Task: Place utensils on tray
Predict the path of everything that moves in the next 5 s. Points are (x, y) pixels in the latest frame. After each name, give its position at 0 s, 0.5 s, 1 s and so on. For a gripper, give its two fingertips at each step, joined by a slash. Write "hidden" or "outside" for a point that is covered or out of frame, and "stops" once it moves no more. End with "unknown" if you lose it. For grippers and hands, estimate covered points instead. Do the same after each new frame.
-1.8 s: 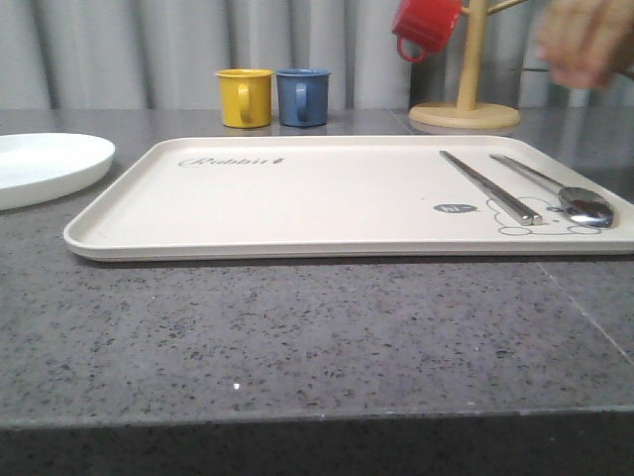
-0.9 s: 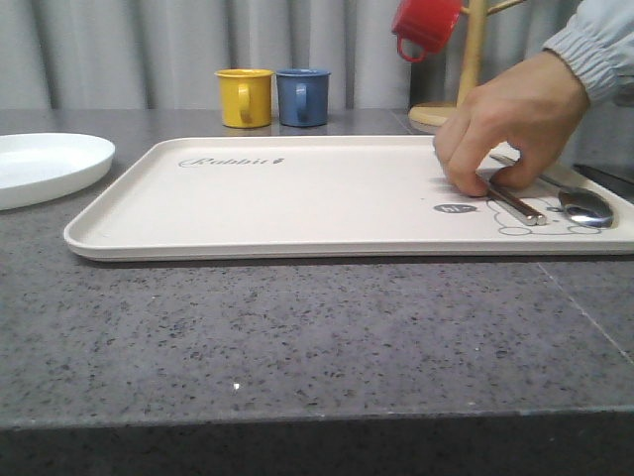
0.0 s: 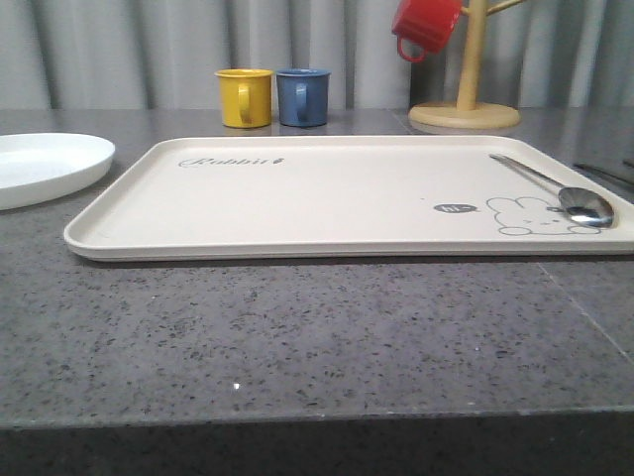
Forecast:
metal spoon: (561, 191) (584, 147) hidden hidden hidden hidden hidden hidden hidden hidden hidden

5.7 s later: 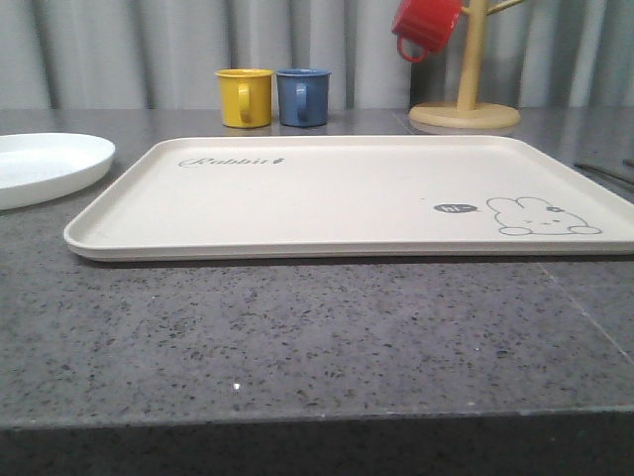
white round plate: (8, 171) (8, 171) (8, 171) (8, 171) (8, 171) (8, 171) (8, 170) (13, 146) (18, 122) (97, 85) (211, 156)
robot's left gripper: outside outside outside outside outside outside outside outside outside (13, 61)/(14, 60) (163, 140)/(164, 140)

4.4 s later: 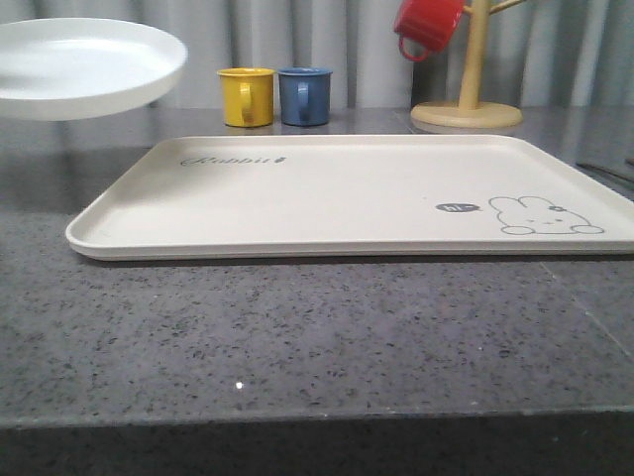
white round plate: (71, 68) (185, 140) (257, 190) stops
metal fork: (622, 181) (622, 181) (622, 181) (622, 181) (622, 181) (622, 181) (622, 181) (622, 181) (621, 181) (611, 148) (549, 131)
robot's left gripper: outside (154, 117)/(155, 117) (163, 161)/(174, 157) (147, 65)/(180, 55) outside outside stops
robot's right gripper: outside outside outside outside outside outside outside outside (614, 201)/outside outside (483, 91)/(490, 92)

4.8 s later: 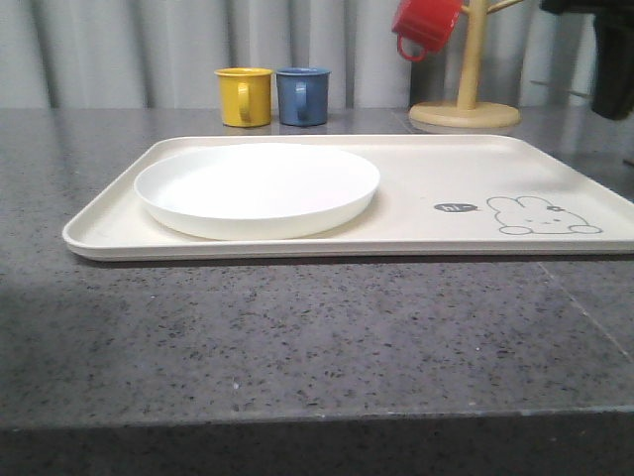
metal fork: (598, 100) (492, 166) (441, 189) (432, 194) stops
metal chopsticks: (631, 164) (631, 164) (631, 164) (631, 164) (631, 164) (631, 164) (631, 164) (602, 154) (561, 141) (519, 127) (481, 165)
robot's right gripper: (593, 121)/(601, 121) (429, 151)/(438, 152) (405, 181)/(414, 182) (386, 187)/(418, 192) (568, 56)/(604, 51) outside outside outside outside (556, 138)/(572, 142) (471, 176)/(487, 181)

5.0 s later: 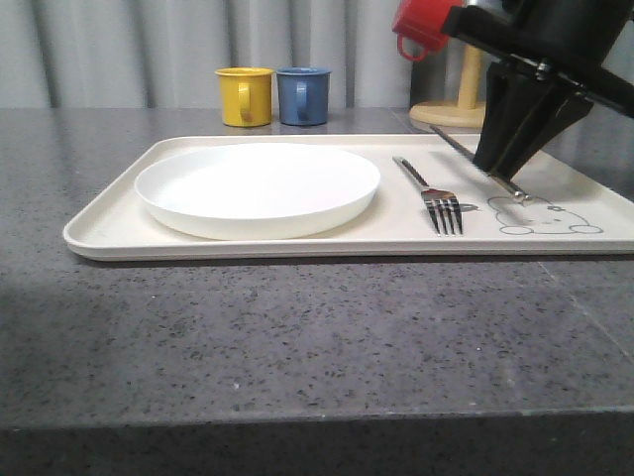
metal chopsticks: (481, 165) (477, 180) (474, 191) stops
metal spoon: hidden hidden hidden hidden hidden hidden (582, 144) (577, 155) (568, 173) (559, 191) (556, 197)
robot's right gripper: (471, 173)/(487, 178) (460, 187)/(494, 198) (583, 71)/(619, 70) outside outside outside (610, 121)/(617, 123) (516, 178)/(523, 180) (518, 171)/(553, 178) outside outside

